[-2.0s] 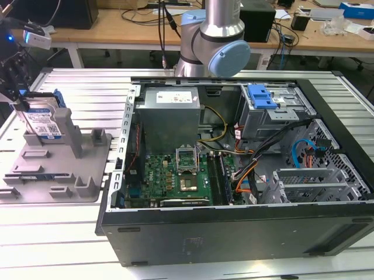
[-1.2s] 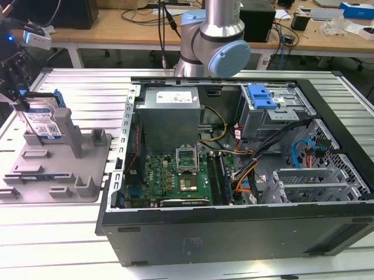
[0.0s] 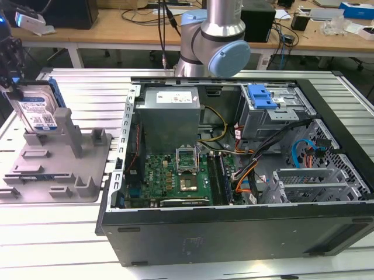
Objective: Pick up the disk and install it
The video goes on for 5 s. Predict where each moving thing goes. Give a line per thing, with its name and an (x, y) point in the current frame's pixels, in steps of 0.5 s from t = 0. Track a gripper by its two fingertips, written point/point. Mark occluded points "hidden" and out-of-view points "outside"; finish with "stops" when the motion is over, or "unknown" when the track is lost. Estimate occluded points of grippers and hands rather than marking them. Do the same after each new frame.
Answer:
hard disk in blue caddy: (37, 108) (35, 106) (32, 97) (29, 91) (27, 85) (24, 77) (21, 69) (18, 63) (15, 56) (12, 48) (13, 48)
gripper: (23, 92)/(18, 100) (20, 87)/(14, 94) (16, 79)/(10, 87) (13, 74)/(7, 81) (8, 66)/(2, 73) (3, 56)/outside outside outside outside outside outside

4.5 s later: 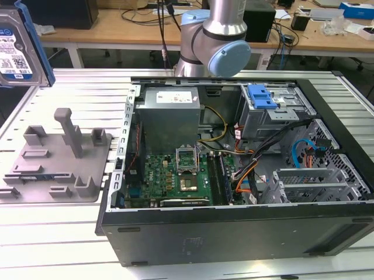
hard disk in blue caddy: (12, 48) (13, 48) (14, 47) (18, 47) (24, 48) (30, 49) (37, 51) (47, 54) (57, 57) (67, 60) (77, 62)
gripper: outside outside outside outside (1, 24)/outside (7, 25)/outside (13, 26)/(5, 33) (22, 28)/(15, 35) (29, 30)/(22, 37) (40, 32)/(34, 40) (57, 35)/(51, 43)

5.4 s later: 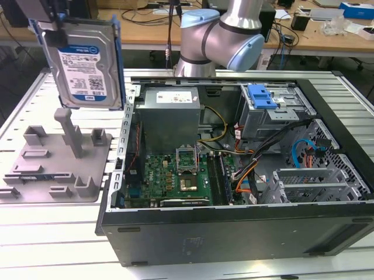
hard disk in blue caddy: (85, 65) (100, 69) (114, 73) (127, 77) (144, 82) (162, 87) (180, 92) (199, 96) (219, 101) (226, 103) (229, 104)
gripper: (67, 38)/(62, 46) (84, 41)/(79, 50) (98, 45)/(94, 53) (112, 48)/(109, 57) (128, 52)/(125, 61) (145, 56)/(143, 66) (160, 60)/(160, 70) (181, 65)/(182, 76) (200, 69)/(202, 80) (219, 72)/(223, 84) (220, 72)/(224, 84)

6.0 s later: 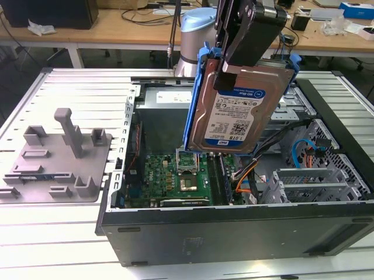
hard disk in blue caddy: (237, 106) (237, 105) (238, 103) (243, 104) (246, 105) (248, 105) (249, 106) (249, 107) (250, 107) (253, 107) (259, 109)
gripper: (220, 72)/(224, 84) (220, 71)/(223, 83) (222, 71)/(226, 83) (224, 73)/(229, 85) (229, 74)/(234, 87) (229, 75)/(235, 88) (229, 74)/(234, 87) (230, 75)/(234, 88) (230, 75)/(234, 88) (231, 75)/(236, 88) (235, 77)/(240, 90)

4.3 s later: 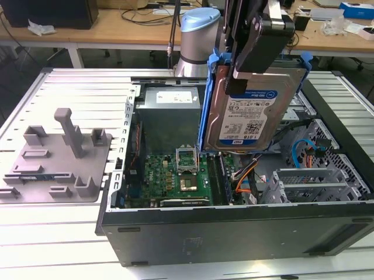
hard disk in blue caddy: (250, 107) (257, 108) (263, 110) (270, 111) (279, 113) (289, 115) (300, 117) (311, 119) (322, 120) (333, 121) (344, 122)
gripper: (230, 75)/(235, 88) (233, 76)/(238, 89) (239, 78)/(244, 91) (248, 80)/(254, 93) (259, 82)/(265, 95) (274, 84)/(281, 98) (282, 85)/(290, 99) (295, 87)/(304, 101) (308, 89)/(317, 103) (324, 90)/(334, 104) (334, 90)/(345, 105)

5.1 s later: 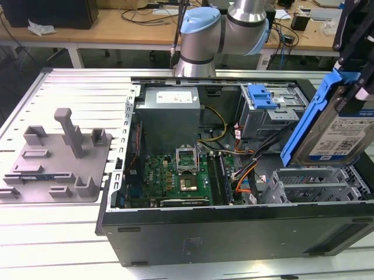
hard disk in blue caddy: (346, 123) (349, 123) (349, 124) (349, 125) (348, 127) (347, 128) (347, 129) (347, 130) (346, 132) (345, 134) (344, 137)
gripper: (335, 91)/(346, 105) (338, 91)/(350, 105) (338, 92)/(349, 106) (337, 93)/(348, 107) (336, 95)/(347, 109) (335, 97)/(346, 111) (334, 98)/(346, 112) (334, 99)/(345, 114) (333, 102)/(344, 117) (333, 104)/(344, 118) (331, 108)/(342, 123)

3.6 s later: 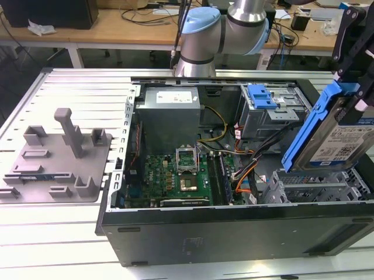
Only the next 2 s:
hard disk in blue caddy: (347, 131) (345, 133) (344, 135) (343, 137) (342, 139)
gripper: (334, 100)/(345, 114) (333, 103)/(344, 117) (333, 104)/(344, 119) (331, 109)/(341, 123) (330, 110)/(341, 125)

